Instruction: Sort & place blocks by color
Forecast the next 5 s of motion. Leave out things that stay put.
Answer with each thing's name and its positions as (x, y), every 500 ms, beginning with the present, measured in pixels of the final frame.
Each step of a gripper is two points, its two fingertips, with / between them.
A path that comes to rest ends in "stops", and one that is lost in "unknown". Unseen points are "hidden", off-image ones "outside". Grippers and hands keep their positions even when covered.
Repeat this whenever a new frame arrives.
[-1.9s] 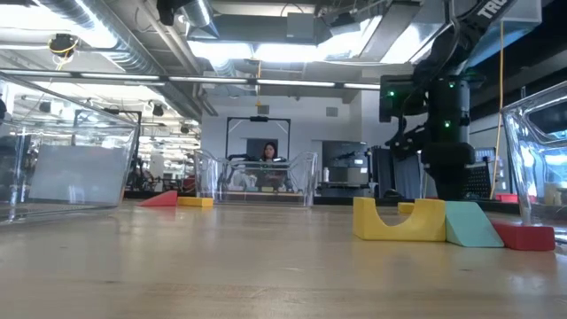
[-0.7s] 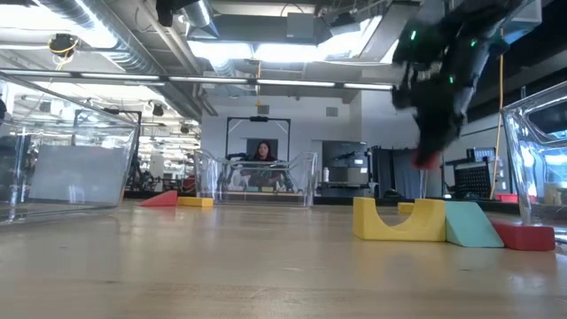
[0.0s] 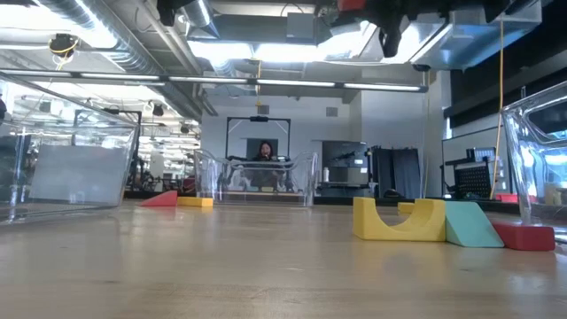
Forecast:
robot's left gripper: outside outside outside (284, 4)/outside (295, 6)/outside (296, 3)/outside outside outside outside outside outside
robot's right gripper: outside/(339, 6) (338, 0)/(337, 12) outside outside outside outside outside outside outside outside outside

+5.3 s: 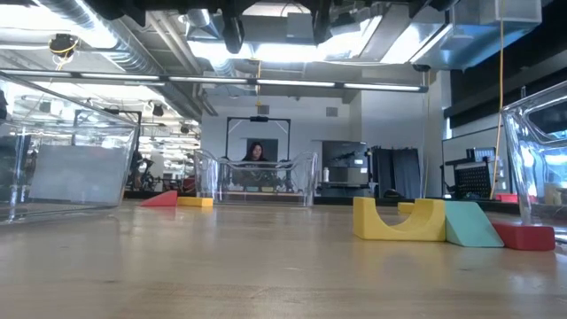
red cylinder block: hidden hidden hidden (284, 135) (284, 186) (286, 197) stops
robot's left gripper: outside outside outside outside outside outside outside outside (185, 53)/(192, 34) (145, 152)/(162, 147) (158, 182)/(172, 182)
robot's right gripper: outside outside (273, 34)/(275, 39) (289, 158)/(294, 160) (283, 157)/(298, 164) (300, 87)/(311, 102) outside outside outside outside/(355, 3) outside/(355, 5)

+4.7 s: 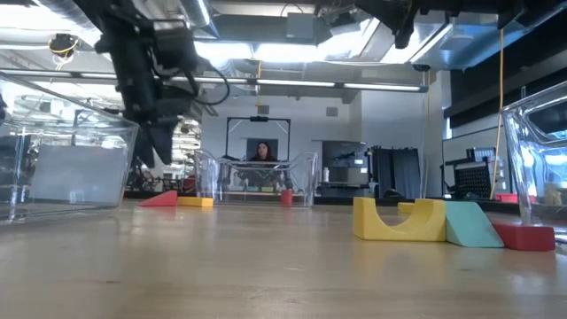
red wedge block: (161, 199) (161, 199) (161, 199) (161, 199) (161, 199) (161, 199) (160, 149) (189, 82) (217, 15) (237, 27) (248, 107)
robot's left gripper: (154, 166)/(170, 164) (164, 191)/(177, 191) (163, 203)/(174, 204) (154, 197)/(162, 197) (162, 198)/(171, 197) (153, 203)/(158, 203) (158, 150)/(163, 147) (200, 40)/(203, 30) (222, 16)/(221, 1) (240, 36)/(242, 24) (258, 126)/(266, 122)

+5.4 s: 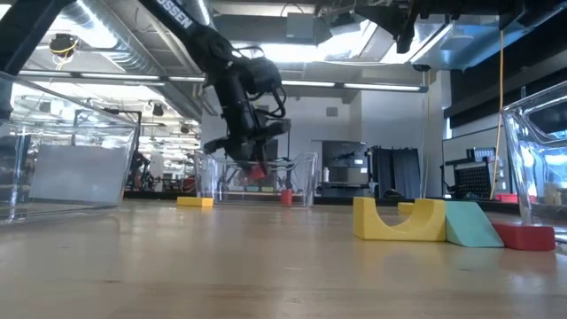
red wedge block: (256, 172) (257, 175) (262, 188) (267, 198) stops
robot's left gripper: (255, 175)/(264, 173) (249, 176)/(267, 173) (252, 142)/(273, 134) (250, 14)/outside (213, 15)/outside (213, 10)/outside (213, 10)/outside (213, 11)/outside (213, 11)/outside (213, 11)/outside (212, 14)/outside
robot's right gripper: outside/(354, 10) outside/(354, 10) outside/(354, 10) outside/(354, 10) outside/(354, 10) outside/(354, 11) (389, 12)/(387, 19) (459, 91)/(459, 92) (477, 183)/(477, 183) (475, 200)/(475, 200) (488, 216)/(488, 216)

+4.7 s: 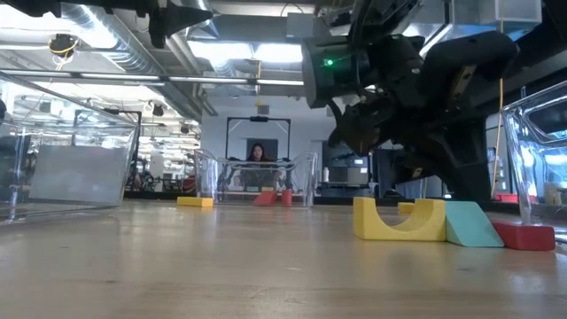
red rectangular block: (520, 236) (518, 237) (440, 224) (322, 214) (301, 212) (297, 212) (297, 212) (297, 212) (307, 213) (401, 198) (378, 129)
yellow arch block: (400, 221) (394, 221) (374, 220) stops
teal wedge block: (470, 226) (465, 226) (444, 225) stops
robot's right gripper: (484, 207)/(484, 207) (480, 218)/(480, 218) (420, 213)/(420, 213) (327, 204)/(327, 204) (304, 164)/(304, 164) (309, 122)/(305, 129) (319, 186)/(290, 177) (324, 217)/(292, 206) (343, 221)/(331, 219) (434, 204)/(426, 208) (370, 122)/(371, 133)

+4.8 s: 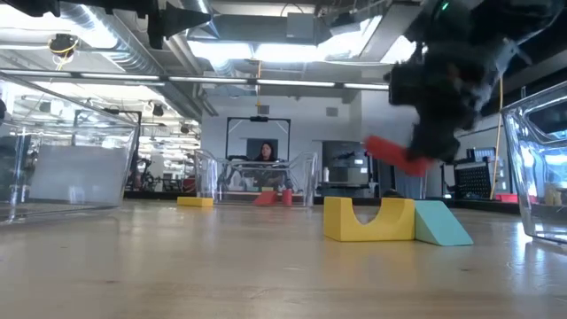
red rectangular block: (398, 156) (348, 88) (338, 72) (338, 72) (336, 67) (327, 59) (293, 40) (258, 20) (244, 10) (244, 6) (244, 2)
robot's left gripper: (211, 16)/outside (212, 13)/outside (212, 13)/outside (212, 13)/outside (212, 13)/outside (212, 13)/outside (218, 19)/outside (246, 23)/outside (251, 15)/outside (251, 12)/outside (250, 7)/outside
robot's right gripper: (403, 158)/(403, 167) (342, 79)/(343, 92) (340, 76)/(341, 88) (340, 76)/(341, 88) (340, 75)/(341, 87) (335, 64)/(335, 77) (314, 43)/(315, 56) (250, 11)/(252, 24) (240, 9)/(242, 22) (241, 1)/(243, 13) outside/(243, 10)

